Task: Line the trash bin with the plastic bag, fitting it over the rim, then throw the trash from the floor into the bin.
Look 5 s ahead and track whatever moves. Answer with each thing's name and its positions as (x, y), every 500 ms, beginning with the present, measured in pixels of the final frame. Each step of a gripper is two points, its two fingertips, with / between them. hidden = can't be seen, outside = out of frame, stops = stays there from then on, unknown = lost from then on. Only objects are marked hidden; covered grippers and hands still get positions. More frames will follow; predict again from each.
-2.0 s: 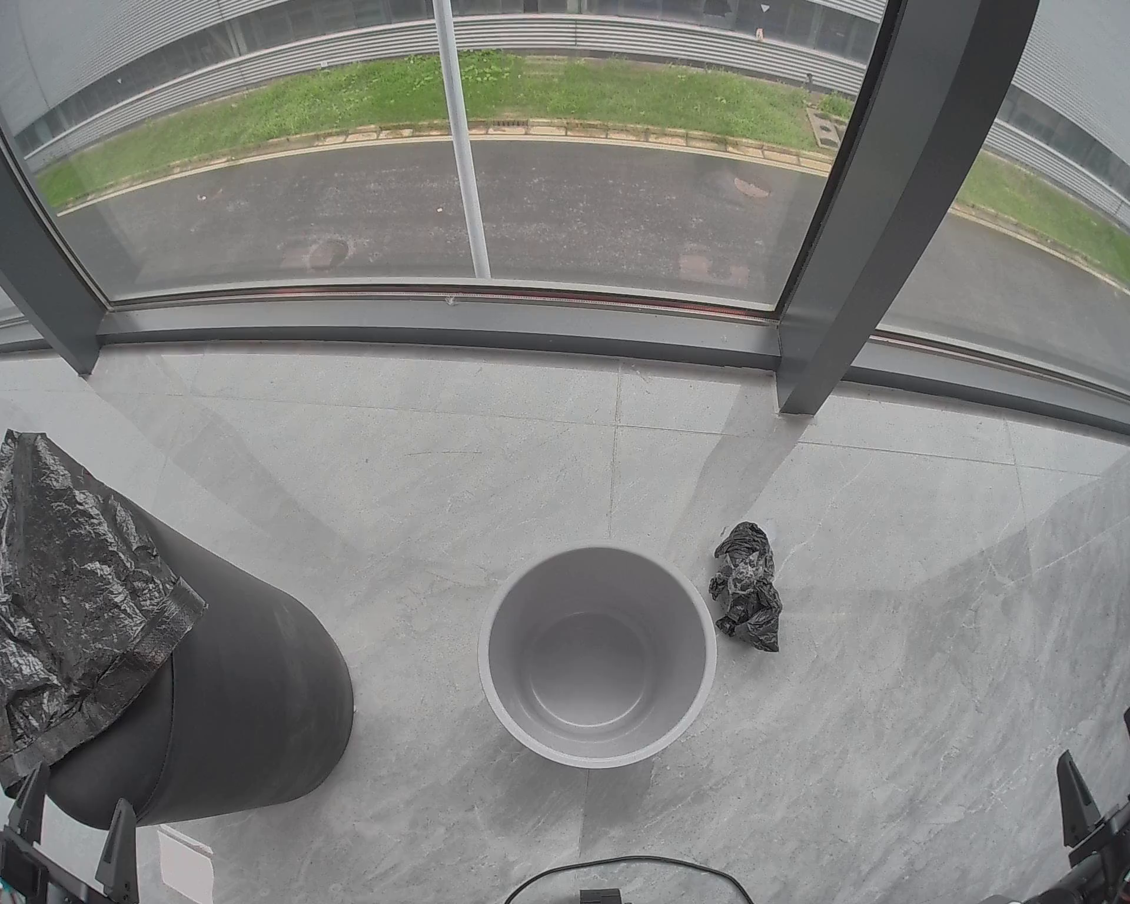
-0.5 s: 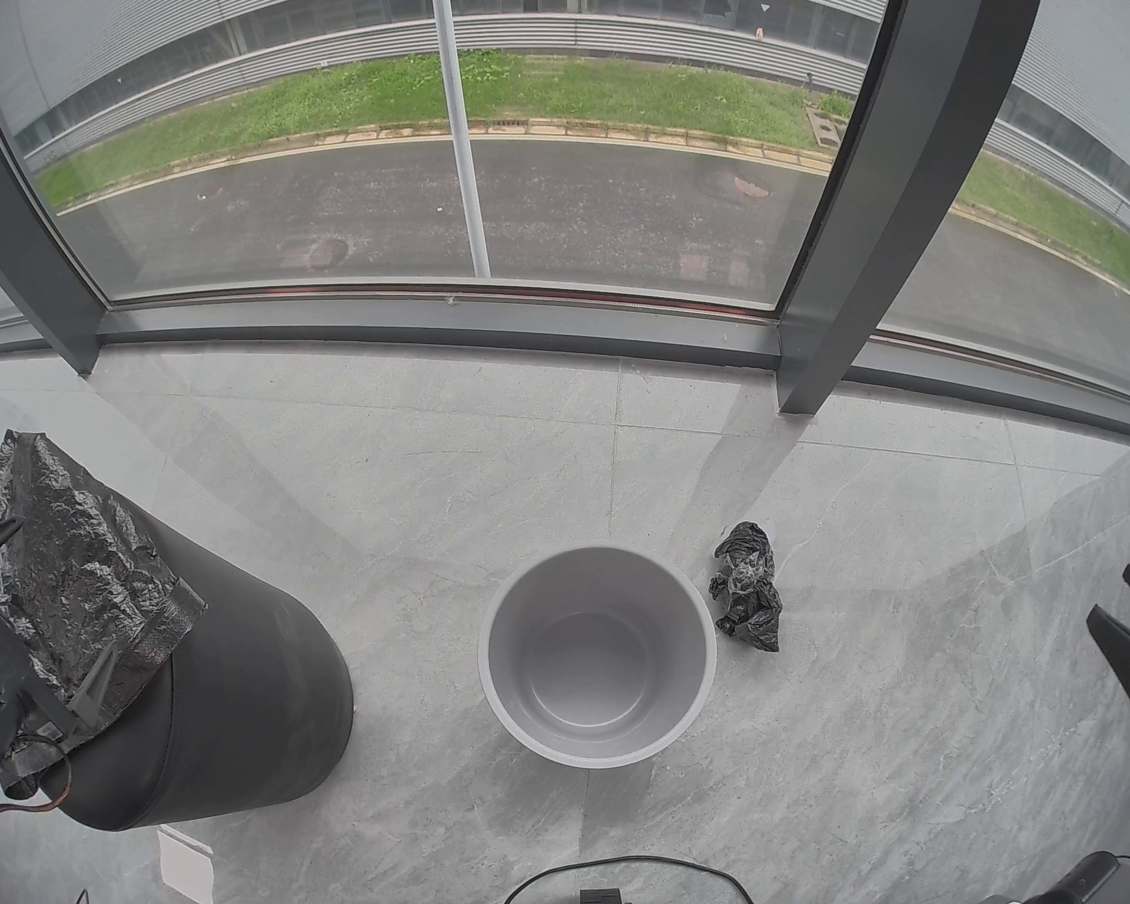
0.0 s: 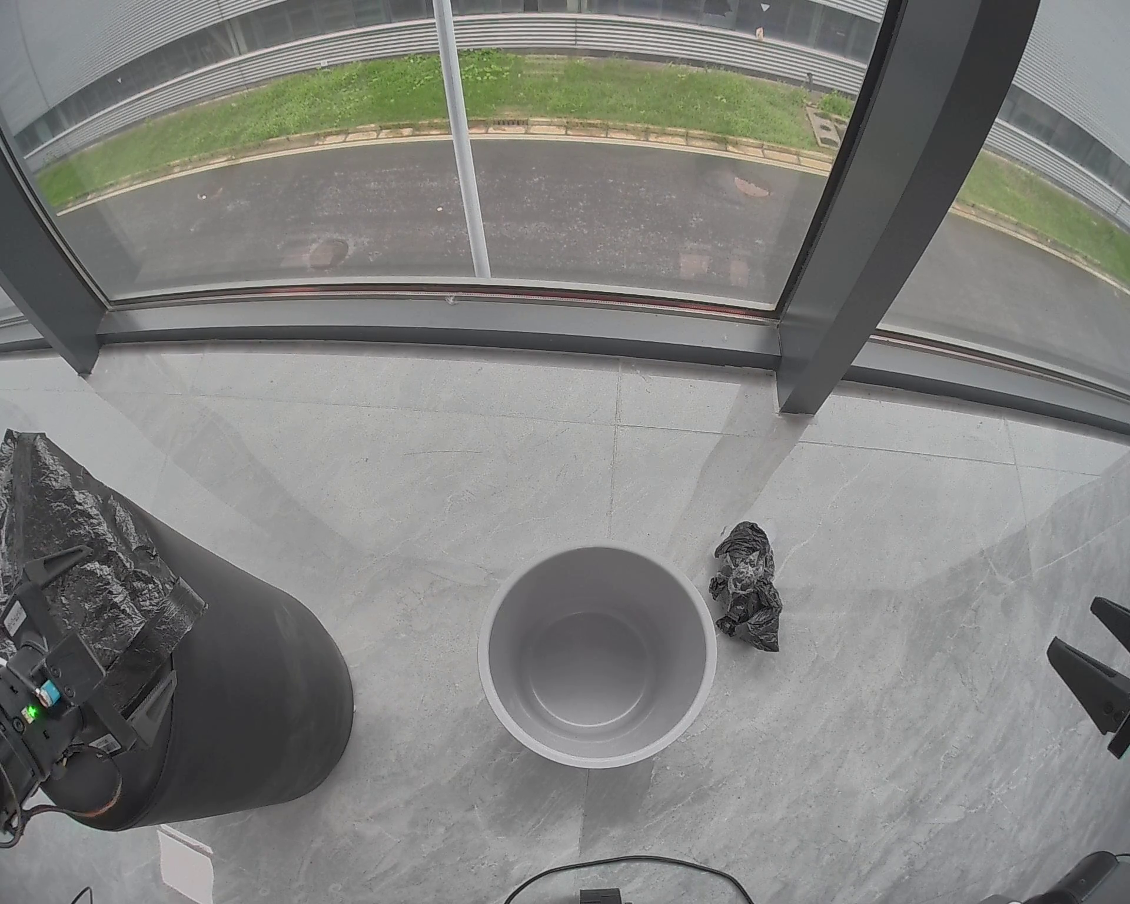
black plastic bag: (74, 604) (74, 604) (72, 600) (68, 593) (65, 588) (68, 573) (86, 511) (160, 419) (333, 287) (370, 290) (375, 302)
robot's left gripper: (93, 556)/(172, 673) (118, 533)/(197, 640) (95, 520)/(176, 619) (77, 494)/(161, 584) (118, 532)/(123, 536) (118, 468)/(122, 470) (111, 286)/(114, 284) (186, 174)/(189, 168) (247, 65)/(249, 58) (313, 76)/(316, 68) (331, 90)/(334, 81)
robot's right gripper: (1059, 642)/(1098, 604) (1055, 651)/(1094, 613) (1054, 655)/(1094, 616) (1055, 658)/(1094, 619) (1056, 665)/(1095, 624) (1075, 639)/(1111, 597) (1021, 523)/(1051, 482) (870, 487)/(910, 465) (832, 483)/(836, 481) (675, 558)/(778, 504) (500, 626)/(625, 563)

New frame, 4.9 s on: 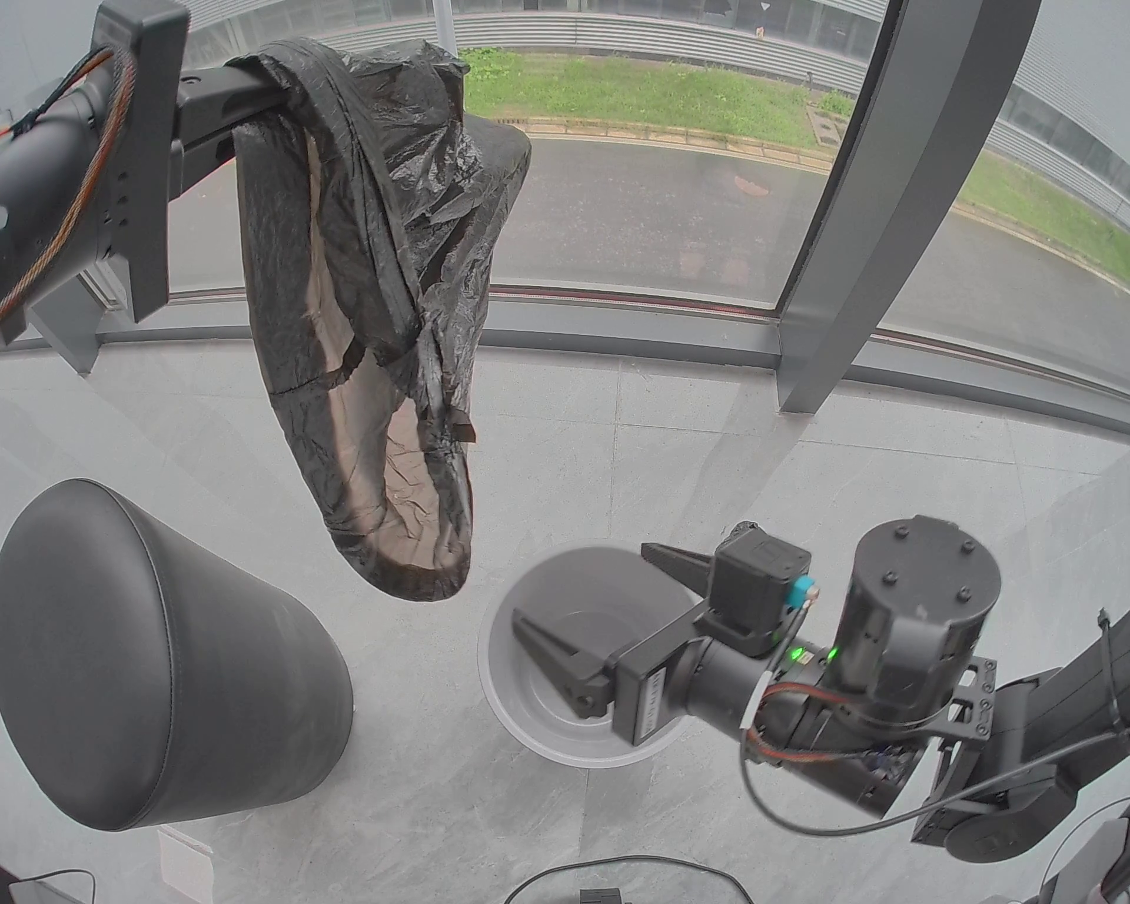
black plastic bag: (374, 297) (376, 321) (314, 297) (318, 303) (322, 308) (362, 384) (426, 507) (543, 613) (601, 703) (629, 756) (645, 753)
robot's left gripper: (331, 86)/(334, 77) (327, 92)/(330, 82) (266, 85)/(268, 74) (274, 85)/(276, 74) (285, 96)/(287, 85) (276, 92)/(278, 82) (337, 300)/(339, 292) (403, 506)/(407, 502) (508, 728)/(512, 727) (524, 773)/(527, 771) (544, 739)/(548, 737)
robot's right gripper: (522, 616)/(645, 553) (457, 621)/(581, 558) (432, 571)/(552, 520) (396, 592)/(519, 535) (436, 558)/(514, 525) (486, 541)/(493, 538) (574, 636)/(580, 632) (722, 653)/(726, 648) (732, 661)/(735, 657) (728, 713)/(732, 709) (725, 680)/(728, 677)

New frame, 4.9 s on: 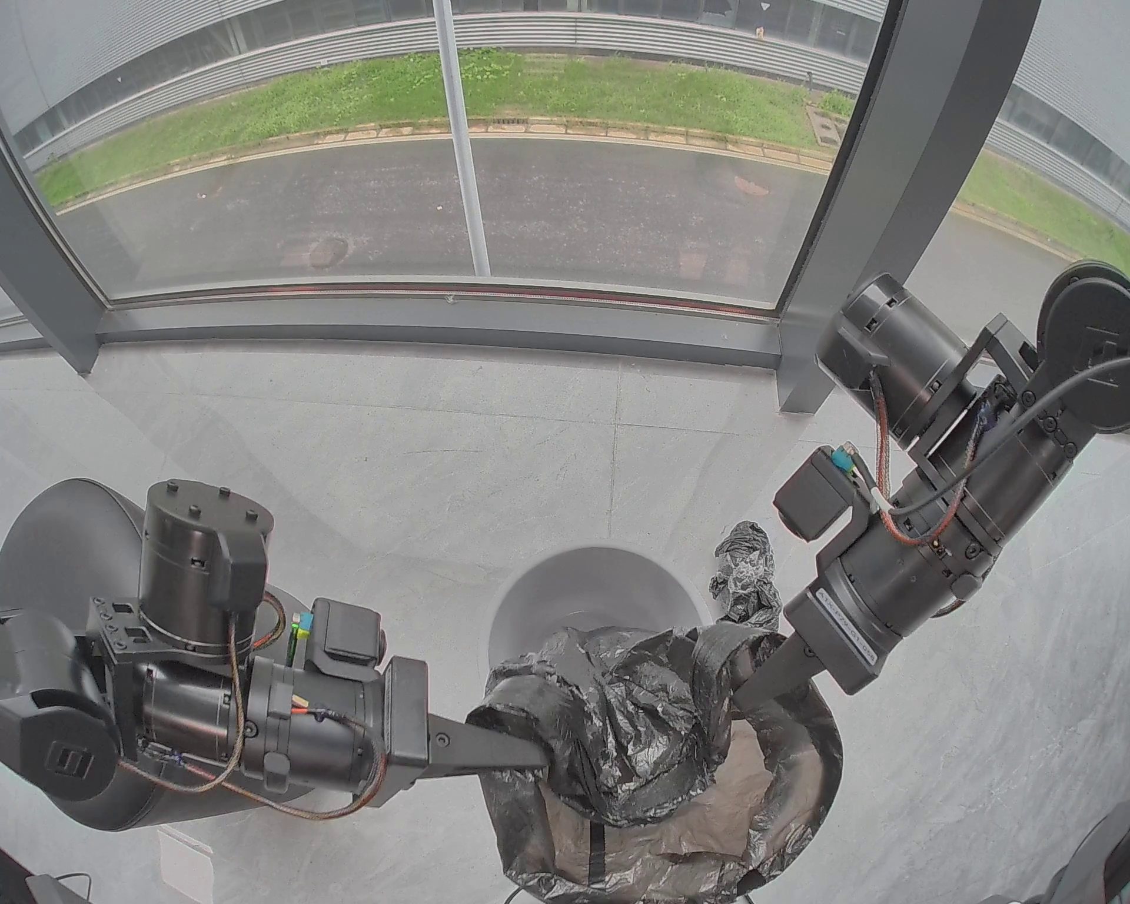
black plastic bag: (653, 770) (611, 685) (584, 669) (558, 653) (569, 657) (592, 677) stops
robot's left gripper: (544, 766)/(547, 764) (527, 675)/(530, 672) (498, 634)/(501, 631) (473, 579)/(475, 576) (492, 600)/(494, 596) (529, 655)/(531, 652) (521, 660)/(523, 657) (514, 656)/(517, 653) stops
robot's right gripper: (739, 702)/(743, 699) (663, 641)/(667, 638) (612, 645)/(615, 643) (589, 618)/(592, 616) (636, 640)/(639, 638) (666, 671)/(669, 669) (692, 679)/(695, 677) (703, 667)/(706, 665) (670, 670)/(731, 641) (664, 644)/(730, 612) (624, 643)/(696, 599)

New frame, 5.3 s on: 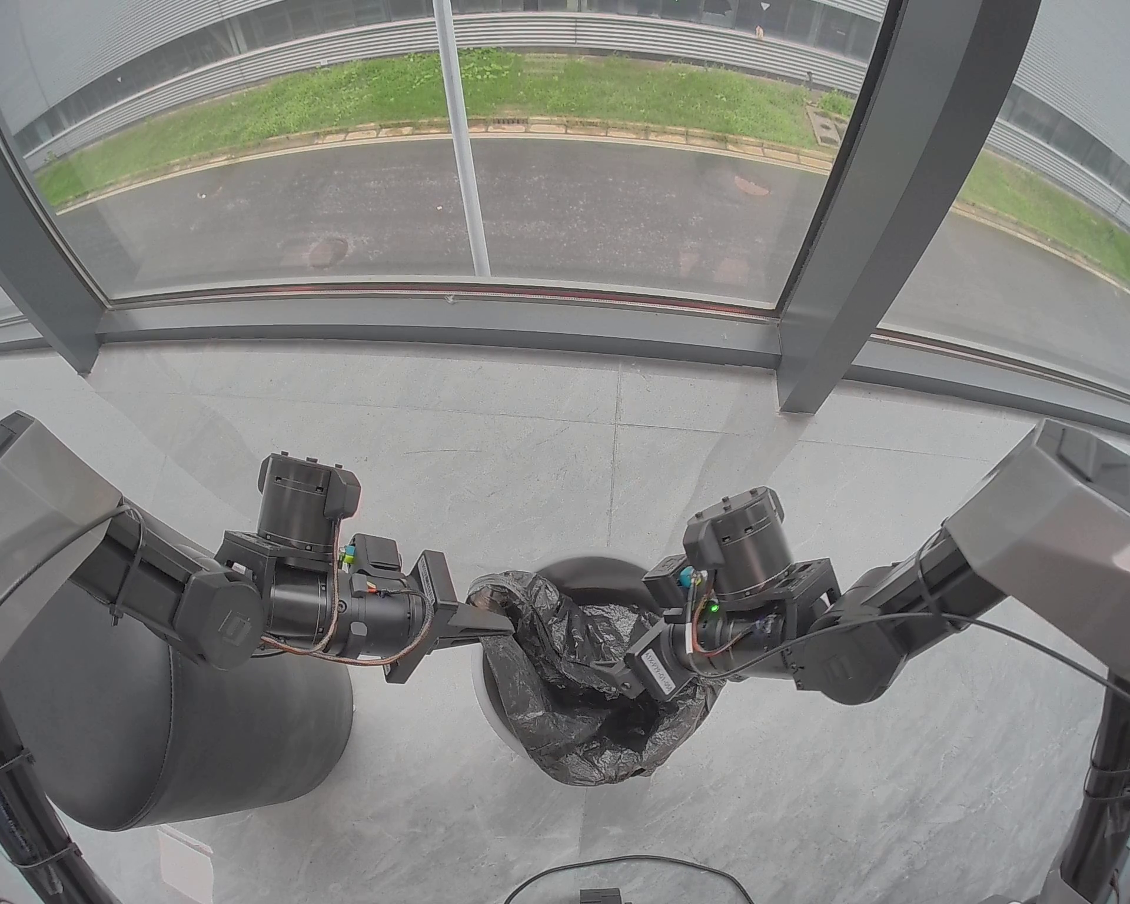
black plastic bag: (590, 682) (584, 678) (584, 677) (582, 675) (582, 671) (584, 664) (590, 650) stops
robot's left gripper: (510, 633)/(513, 630) (501, 620)/(503, 617) (501, 621)/(503, 618) (499, 628)/(501, 625) (479, 672)/(482, 670) (456, 679)/(460, 678) (456, 684)/(459, 683) (441, 666)/(444, 665) (438, 656)/(441, 655) stops
robot's right gripper: (600, 665)/(670, 602) (578, 699)/(642, 632) (596, 679)/(616, 659) (613, 649)/(616, 646) (628, 606)/(632, 603) (650, 560)/(653, 557) (640, 525)/(643, 523) (630, 525)/(634, 523) (635, 523)/(639, 521) (636, 525)/(639, 523) (639, 532)/(643, 530)

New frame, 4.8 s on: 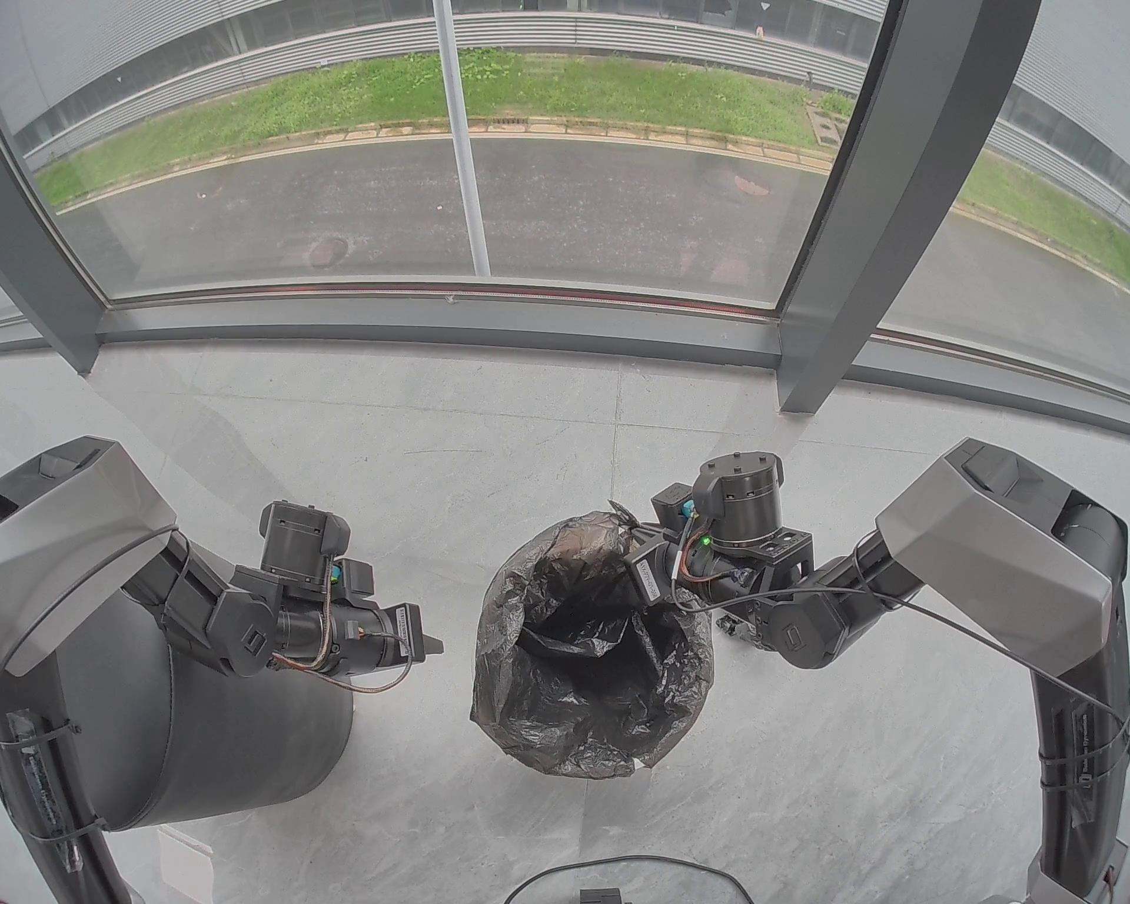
robot's left gripper: (441, 649)/(444, 648) (434, 629)/(437, 627) (439, 572)/(442, 570) (428, 617)/(500, 593) (452, 652)/(534, 669) (447, 657)/(533, 686) (427, 642)/(515, 659) (417, 625)/(505, 638) (391, 618)/(477, 628) (394, 629)/(477, 639) (395, 639)/(477, 648)

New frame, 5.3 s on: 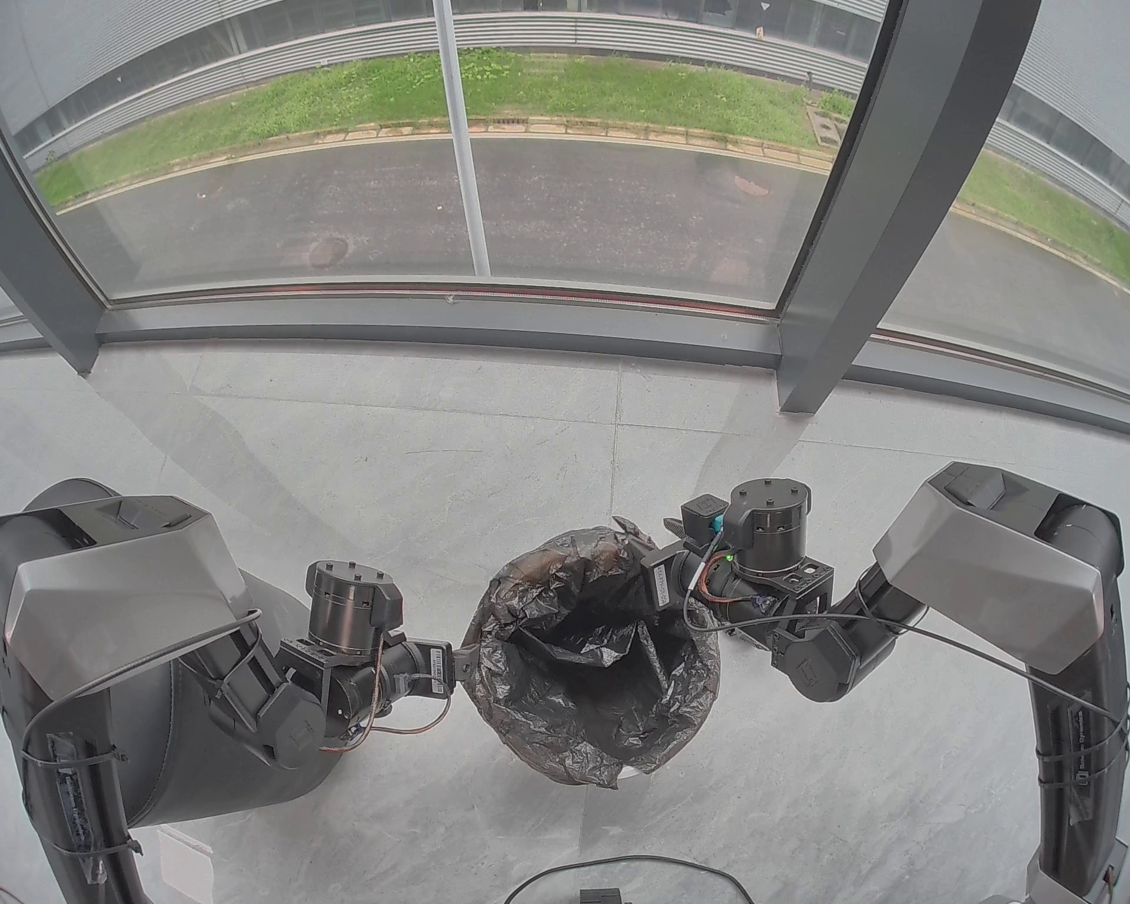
robot's left gripper: (396, 643)/(478, 652) (395, 646)/(476, 655) (390, 633)/(470, 630) (334, 564)/(414, 536) (313, 525)/(393, 492) (313, 521)/(393, 487) (325, 540)/(406, 510) (330, 549)/(411, 520) stops
robot's right gripper: (634, 541)/(666, 526) (610, 535)/(687, 503) (634, 512)/(713, 486) (713, 533)/(786, 520) (700, 530)/(775, 520) (547, 565)/(636, 548) (485, 578)/(573, 559) (479, 591)/(563, 572) (489, 597)/(571, 580) (495, 619)/(581, 602) (606, 600)/(696, 594)

